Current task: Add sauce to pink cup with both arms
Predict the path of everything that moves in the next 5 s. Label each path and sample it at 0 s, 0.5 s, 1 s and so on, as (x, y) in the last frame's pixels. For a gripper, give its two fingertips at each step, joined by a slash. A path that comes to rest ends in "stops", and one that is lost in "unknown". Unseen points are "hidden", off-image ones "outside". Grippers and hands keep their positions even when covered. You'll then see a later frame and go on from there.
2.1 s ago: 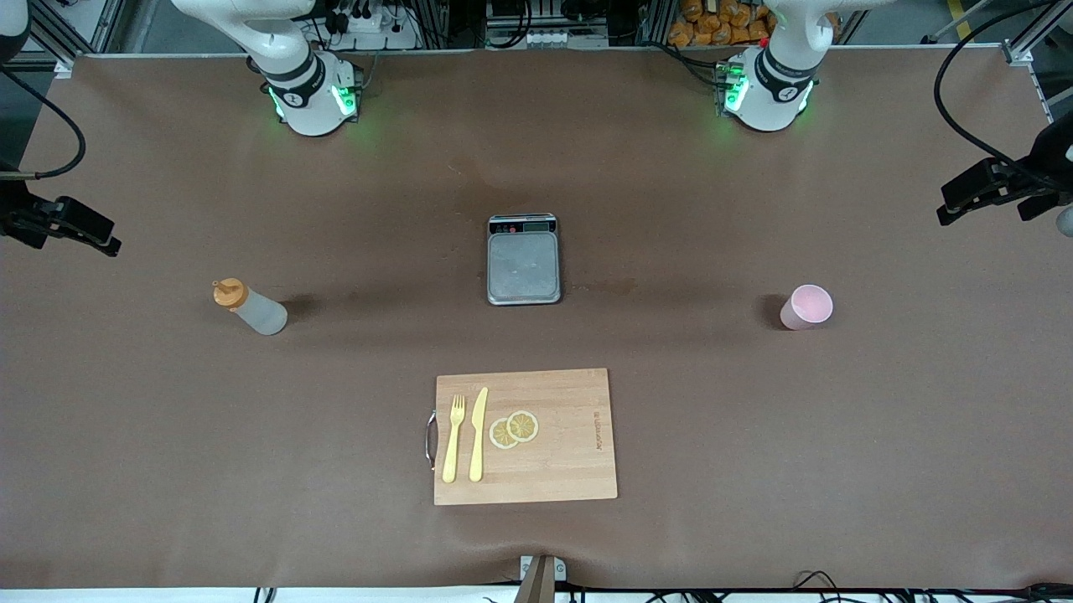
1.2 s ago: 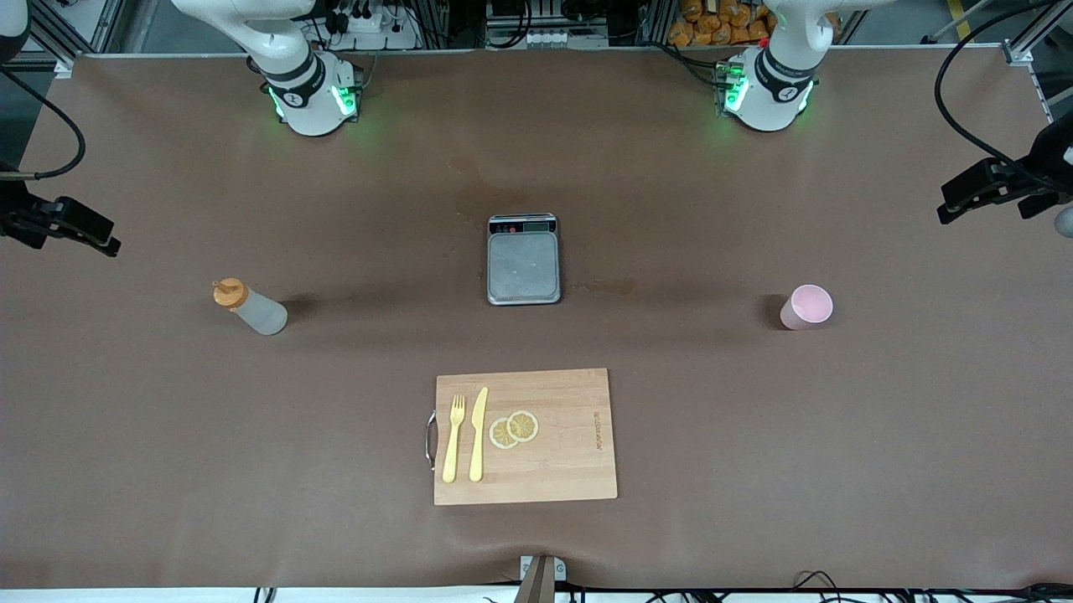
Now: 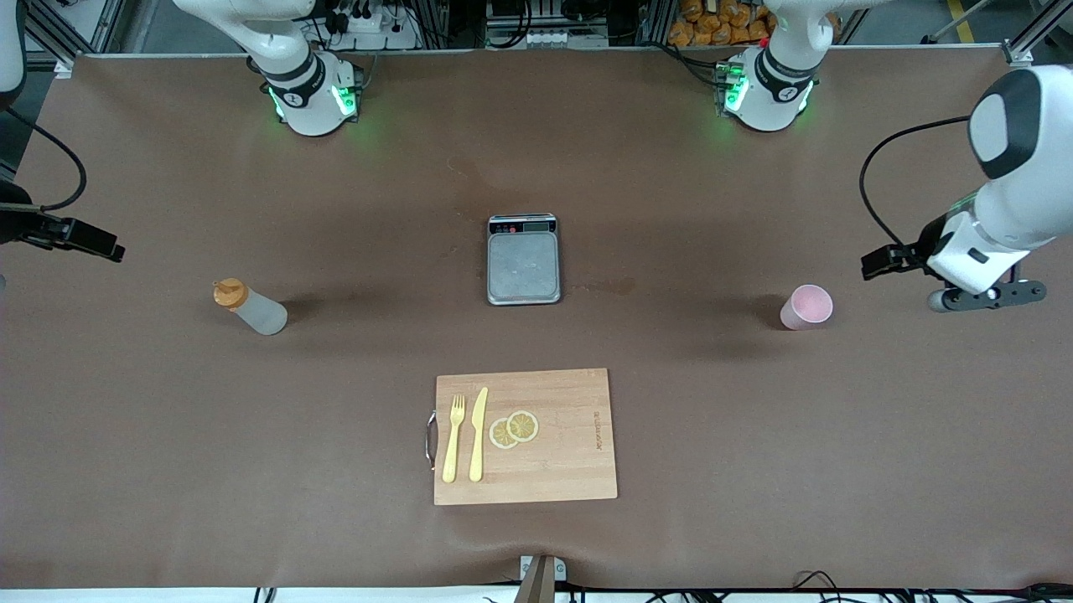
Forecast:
pink cup: (806, 307) (806, 307) (806, 307) (806, 307) (804, 305) (803, 301) (797, 291) (745, 275) (662, 259) (573, 242) (530, 245)
robot's left gripper: (867, 275)/(922, 269) (833, 287)/(882, 282) (817, 291)/(862, 286) (806, 293)/(850, 288) (803, 296)/(839, 291) (816, 297)/(820, 297) (817, 295)/(819, 295) (771, 276)/(773, 276) (671, 254)/(674, 254) (592, 235)/(594, 235) (546, 238)/(548, 238)
robot's right gripper: (58, 244)/(121, 255) (76, 248)/(134, 264) (98, 264)/(148, 285) (147, 279)/(184, 306) (180, 291)/(210, 321) (212, 300)/(238, 330) (237, 304)/(260, 335) (245, 303)/(268, 334) (250, 295)/(274, 325) stops

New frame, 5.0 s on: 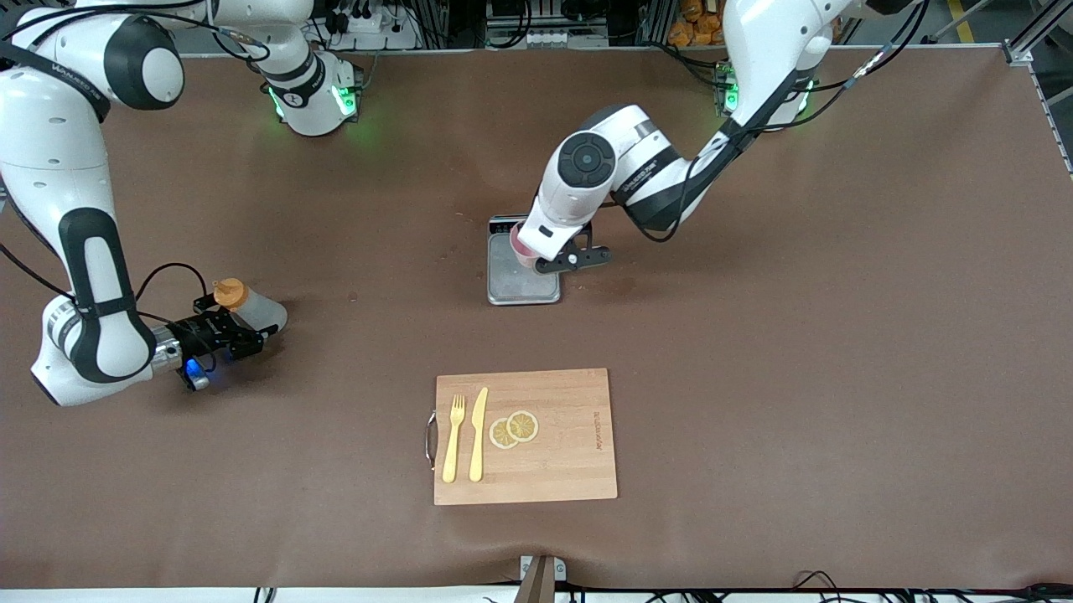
squeeze bottle with orange cap: (252, 307) (252, 307) (252, 306) (252, 306) (253, 305) (259, 307) (270, 312) (297, 313) (339, 306) (378, 296) (413, 285)
robot's left gripper: (546, 238)/(548, 238) (531, 243)/(532, 243) (537, 256)/(542, 255) (516, 260)/(549, 255) (539, 271)/(588, 258) (680, 293)/(737, 278) (792, 296)/(852, 277) (851, 281)/(917, 264) (889, 265)/(958, 253) (921, 235)/(991, 231) (906, 213)/(977, 211)
robot's right gripper: (254, 296)/(277, 325) (260, 300)/(275, 319) (261, 301)/(274, 318) (260, 300)/(276, 320) (255, 289)/(280, 319) (265, 294)/(280, 311) (272, 297)/(289, 316) (302, 299)/(317, 317) (340, 293)/(354, 308) (372, 282)/(384, 297) (405, 265)/(415, 282)

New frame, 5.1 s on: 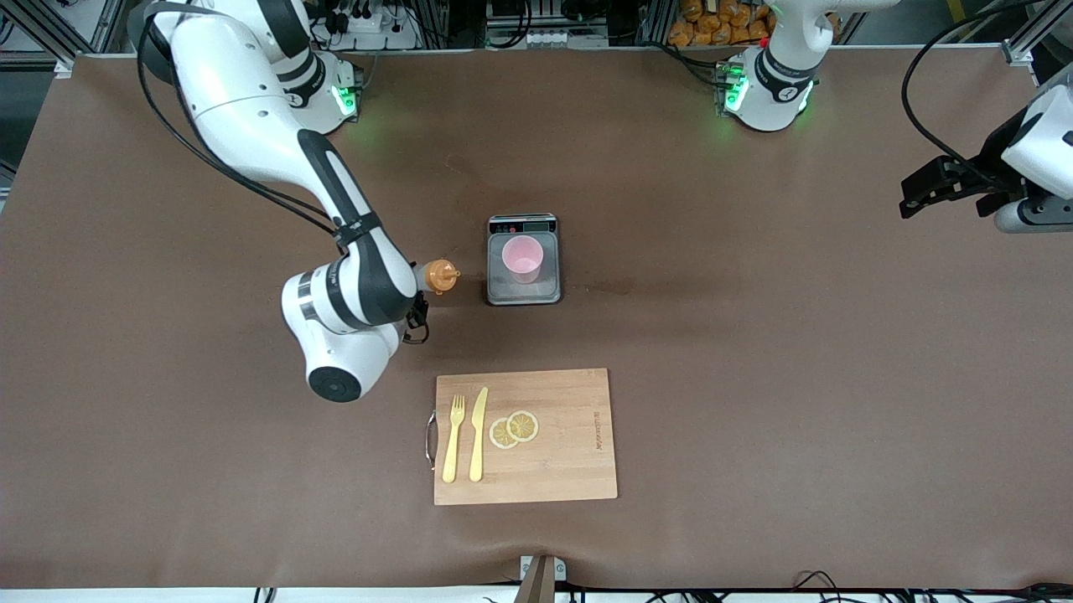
squeeze bottle with orange cap: (422, 281) (443, 269) (451, 260) (453, 252) (454, 244) (452, 238) (450, 234) (447, 230) (446, 226) stops
robot's right gripper: (414, 261)/(422, 278) (428, 247)/(435, 264) (434, 234)/(438, 251) (436, 227)/(439, 244) (440, 220)/(443, 237) (436, 213)/(437, 230) (431, 209)/(432, 226) (432, 208)/(432, 226) (429, 200)/(428, 217) stops

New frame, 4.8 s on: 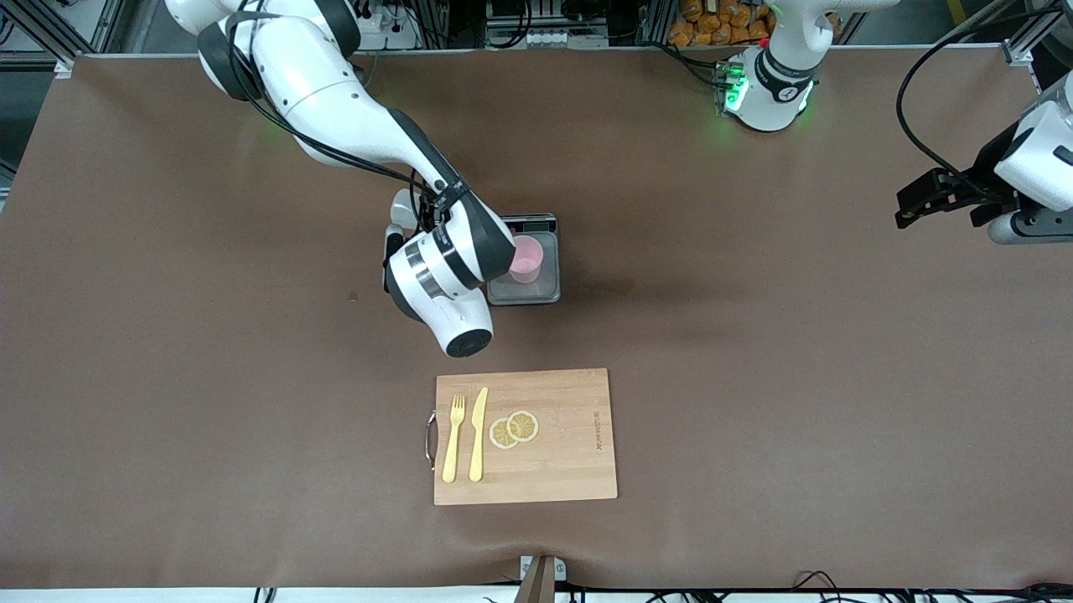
squeeze bottle with orange cap: (443, 221) (441, 220) (440, 219) (438, 219) (434, 221) (434, 225) (435, 238) (420, 259) (362, 282) (307, 295) (239, 296)
robot's right gripper: (425, 194)/(423, 210) (424, 192)/(422, 208) (422, 193)/(419, 209) (421, 192)/(418, 208) (415, 192)/(413, 207) (420, 200)/(418, 216) (422, 214)/(425, 230) (406, 242)/(414, 257) (355, 264)/(368, 278) (304, 281)/(320, 292) (242, 284)/(258, 293)

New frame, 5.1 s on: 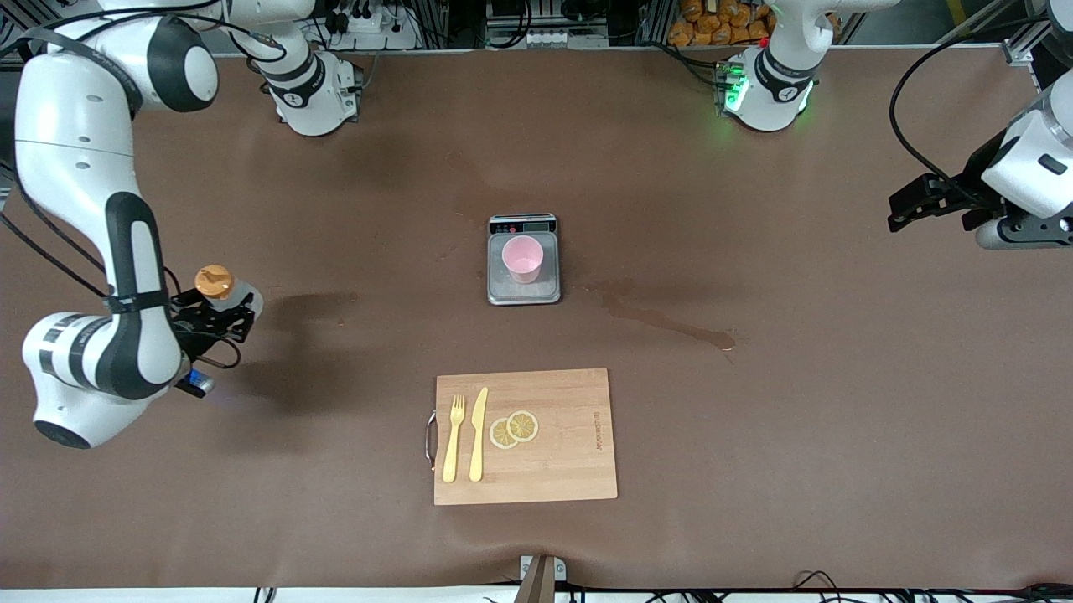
robot's right gripper: (235, 285)/(252, 293) (230, 285)/(245, 291) (235, 281)/(249, 286) (230, 282)/(257, 291) (207, 284)/(247, 298) (196, 299)/(244, 311) (144, 283)/(201, 292) (72, 287)/(142, 282) (73, 263)/(145, 257) (13, 249)/(90, 243) (6, 245)/(83, 242)

